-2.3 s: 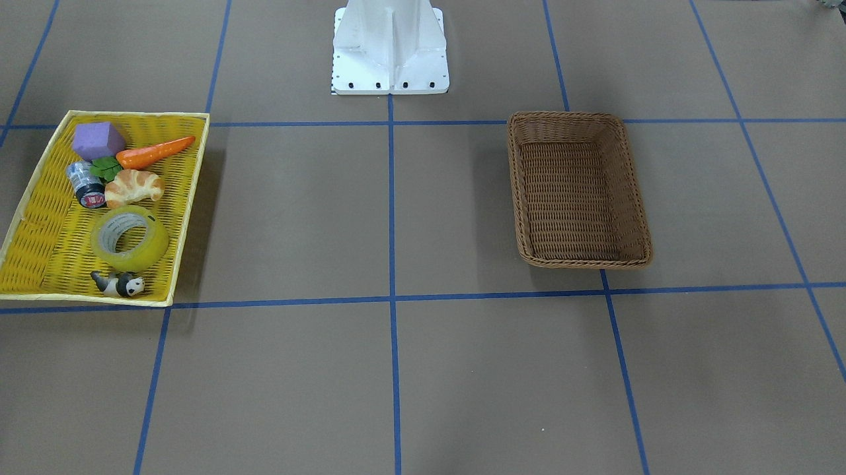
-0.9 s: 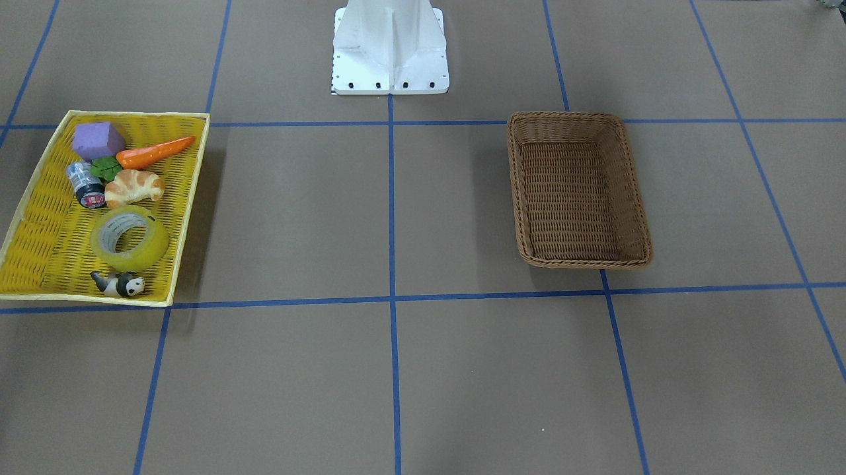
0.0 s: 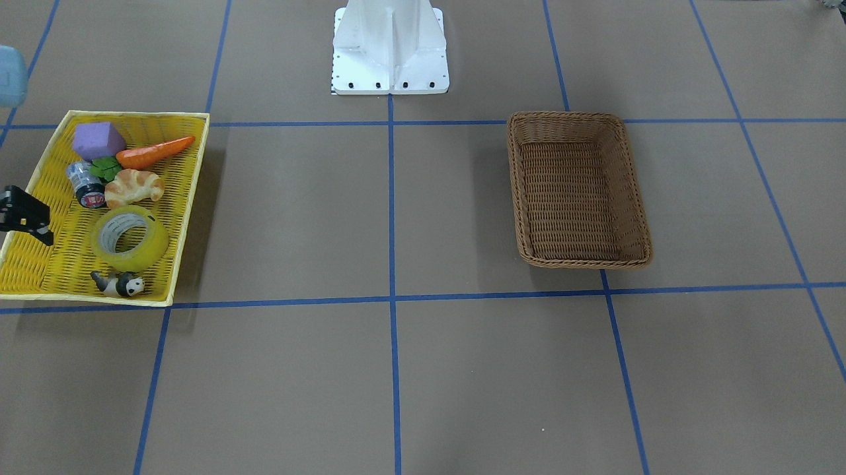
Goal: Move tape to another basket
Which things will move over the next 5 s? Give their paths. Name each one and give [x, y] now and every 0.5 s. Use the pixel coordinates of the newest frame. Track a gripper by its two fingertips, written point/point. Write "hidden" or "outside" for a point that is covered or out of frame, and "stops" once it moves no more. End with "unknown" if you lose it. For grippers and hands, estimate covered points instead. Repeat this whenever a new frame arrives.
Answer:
yellow tape roll: [130, 237] [130, 237] [130, 237] [130, 237] [138, 231] [146, 225] [179, 202] [235, 163] [289, 123] [329, 78] [364, 38]
robot's left gripper: outside outside outside outside outside outside outside [787, 205]/[758, 196] [639, 160]/[631, 144] [493, 98]/[486, 68] [415, 44]/[409, 7]
robot's right gripper: [80, 240]/[20, 258] [112, 240]/[59, 257] [127, 237]/[77, 254] [120, 242]/[91, 251] [113, 235]/[101, 240] [102, 223]/[89, 229] [152, 225]/[140, 231] [217, 185]/[208, 191] [272, 126]/[265, 133] [320, 78]/[315, 87] [352, 47]/[347, 58]

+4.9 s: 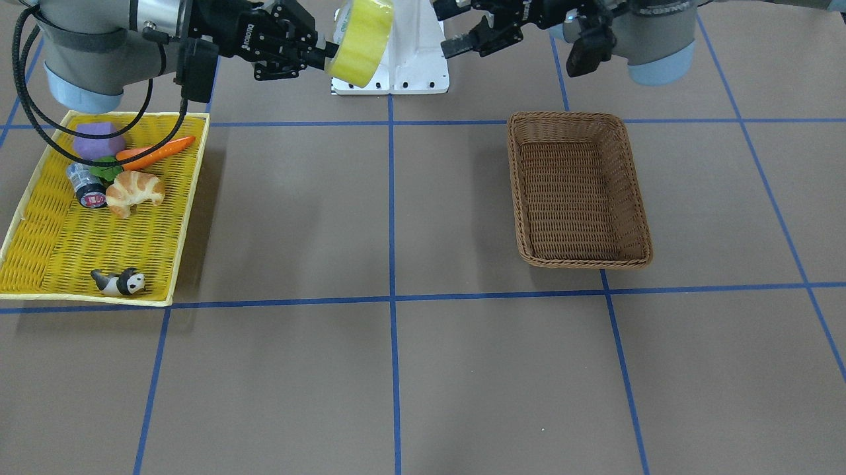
yellow tape roll: [362, 41] [374, 27] [382, 16] [384, 13] [400, 22] [461, 69] [522, 117] [550, 146] [559, 166] [569, 187] [568, 186]
robot's left gripper: [422, 49]/[415, 13] [399, 30]/outside [393, 20]/outside [382, 6]/outside outside [423, 47]/[418, 38] [499, 120]/[490, 114] [554, 141]/[543, 137] [557, 157]/[545, 156] [557, 180]/[545, 180] [594, 201]/[552, 200]
robot's right gripper: [349, 51]/[344, 61] [360, 34]/[356, 45] [367, 24]/[364, 35] [371, 14]/[363, 37] [353, 8]/[338, 55] [208, 116]/[187, 161] [37, 217]/outside outside outside outside outside

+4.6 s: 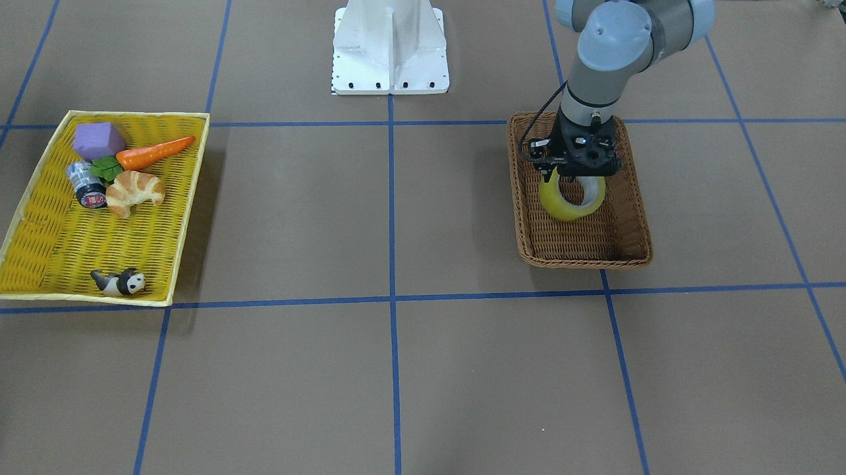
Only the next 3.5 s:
robot's left gripper: [560, 187]/[546, 187] [614, 205]/[566, 203] [770, 225]/[713, 220] outside outside outside outside outside

